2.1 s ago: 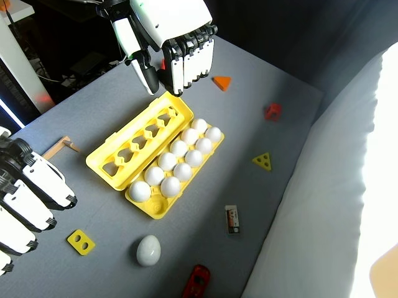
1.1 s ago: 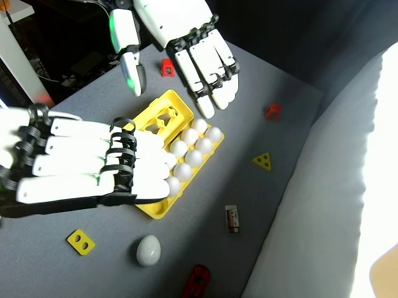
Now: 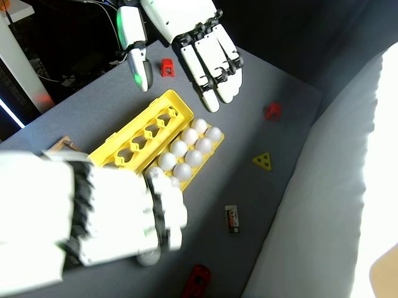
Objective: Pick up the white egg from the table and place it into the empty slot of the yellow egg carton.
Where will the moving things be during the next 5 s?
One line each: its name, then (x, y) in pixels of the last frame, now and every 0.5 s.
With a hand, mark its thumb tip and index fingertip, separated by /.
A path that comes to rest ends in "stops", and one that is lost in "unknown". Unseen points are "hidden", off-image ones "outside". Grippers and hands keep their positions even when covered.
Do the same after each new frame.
left robot hand: (93, 166)/(171, 185) (93, 182)/(165, 188) (115, 211)/(174, 219) (131, 214)/(184, 220) (137, 231)/(190, 233) (138, 235)/(187, 236) (138, 228)/(183, 230) (141, 231)/(185, 231) (138, 240)/(179, 240) stops

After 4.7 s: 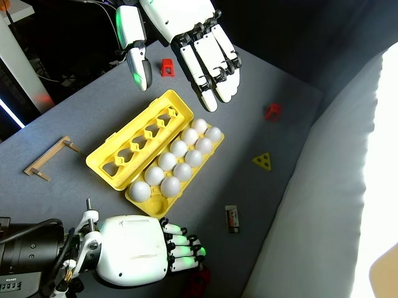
white egg: hidden hidden hidden hidden (151, 207) (155, 198) (155, 194) (156, 189) (159, 186) (162, 188) (163, 190)
left robot hand: (138, 239)/(178, 238) (137, 242)/(177, 242) (137, 245)/(163, 247) (137, 243)/(162, 247) (138, 199)/(167, 214) (145, 189)/(169, 205) (146, 184)/(168, 201) (147, 179)/(170, 196) (150, 176)/(173, 192) (153, 178)/(176, 194) (154, 181)/(177, 196)

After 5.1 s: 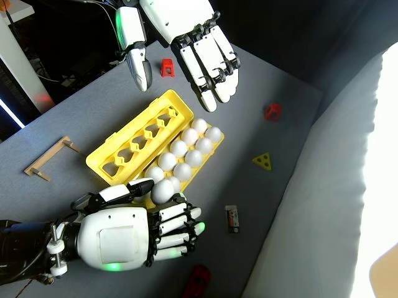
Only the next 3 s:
white egg: (162, 192) (162, 196) (162, 195) (158, 202) stops
left robot hand: (153, 183)/(175, 197) (153, 186)/(175, 201) (153, 184)/(175, 200) (154, 182)/(188, 199) (158, 182)/(203, 206) (147, 199)/(202, 236) (124, 197)/(159, 241)
right robot hand: (145, 90)/(211, 110) (145, 90)/(211, 110) (145, 90)/(211, 110) (145, 90)/(211, 110) (145, 90)/(210, 110) (146, 91)/(208, 111) (150, 90)/(197, 109)

